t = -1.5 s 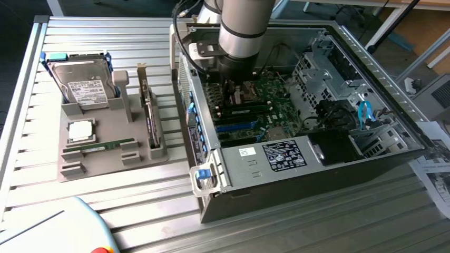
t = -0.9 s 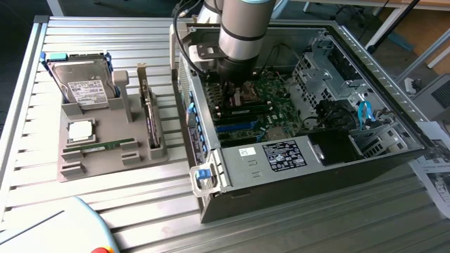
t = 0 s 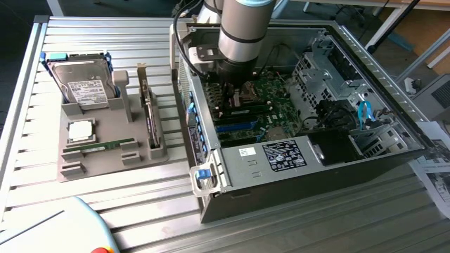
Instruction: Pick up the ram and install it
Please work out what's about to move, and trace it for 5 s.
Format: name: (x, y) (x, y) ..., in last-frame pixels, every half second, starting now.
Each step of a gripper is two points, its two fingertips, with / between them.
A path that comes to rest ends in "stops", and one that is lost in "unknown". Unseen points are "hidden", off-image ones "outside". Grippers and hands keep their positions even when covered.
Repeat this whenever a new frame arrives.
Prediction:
black robot gripper: (222, 108)/(225, 108) (225, 103)/(228, 103) (228, 99)/(231, 99) (232, 95)/(235, 95) (242, 94)/(245, 94) (248, 92)/(251, 92) (253, 89)/(256, 89) (258, 87)/(261, 87) (266, 85)/(269, 86) (274, 84)/(276, 85) (281, 83)/(284, 84)

